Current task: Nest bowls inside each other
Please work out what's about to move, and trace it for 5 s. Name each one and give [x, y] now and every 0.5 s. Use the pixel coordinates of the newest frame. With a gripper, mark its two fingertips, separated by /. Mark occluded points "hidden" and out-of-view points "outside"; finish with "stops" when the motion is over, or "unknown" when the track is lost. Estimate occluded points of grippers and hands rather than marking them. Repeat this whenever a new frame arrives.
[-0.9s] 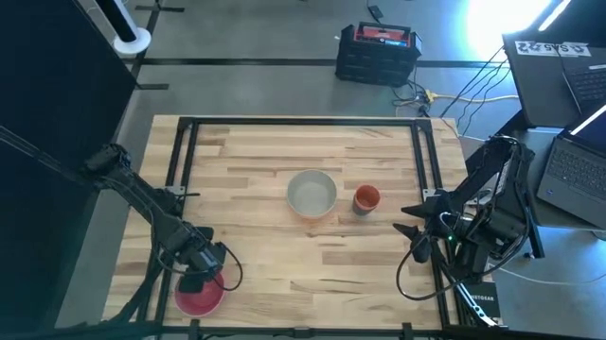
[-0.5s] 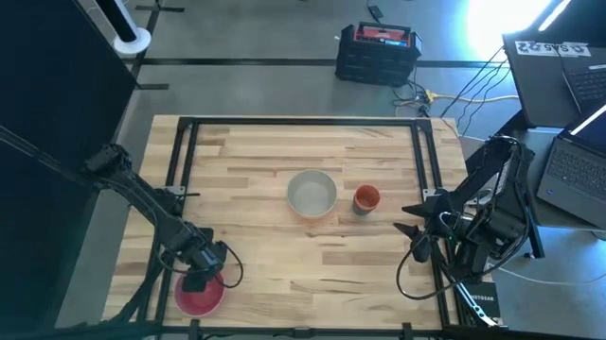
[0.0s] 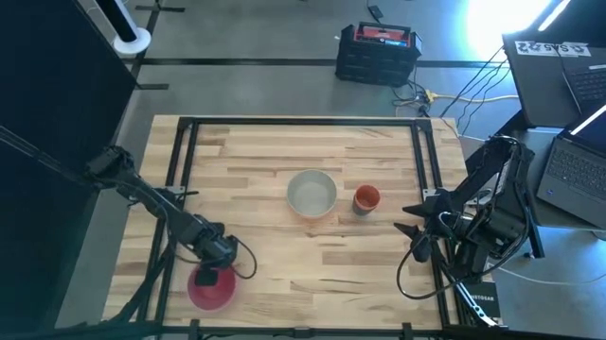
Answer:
pink bowl: [212, 286] [264, 227] [301, 192] [309, 193] stops
robot's left gripper: [219, 261]/[219, 262] [255, 212]/[255, 212] [309, 165]/[309, 165] [304, 178]/[304, 178] [302, 177]/[303, 184] [299, 181]/[298, 189] [281, 190]/[281, 190] [245, 193]/[245, 193] [203, 170]/[203, 170] [206, 171]/[206, 171] [227, 187]/[227, 187]
robot's right gripper: [394, 225]/[402, 211] [392, 227]/[400, 213] [383, 240]/[390, 228] [383, 241]/[391, 230] [386, 245]/[394, 233] [384, 244]/[391, 230] [366, 235]/[370, 223] [317, 197]/[317, 197] [371, 145]/[371, 145] [398, 153]/[398, 153] [383, 168]/[383, 168]

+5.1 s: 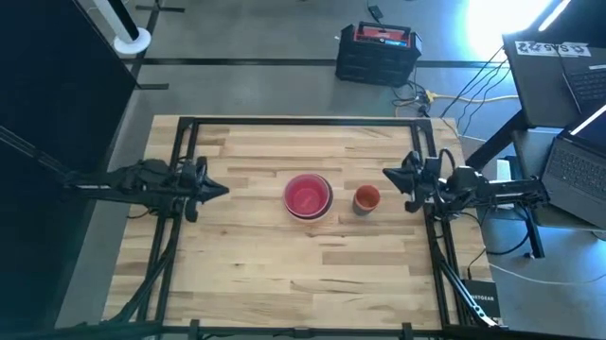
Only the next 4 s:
robot's right gripper: [382, 171]/[382, 171] [378, 185]/[378, 185] [374, 194]/[374, 194] stops

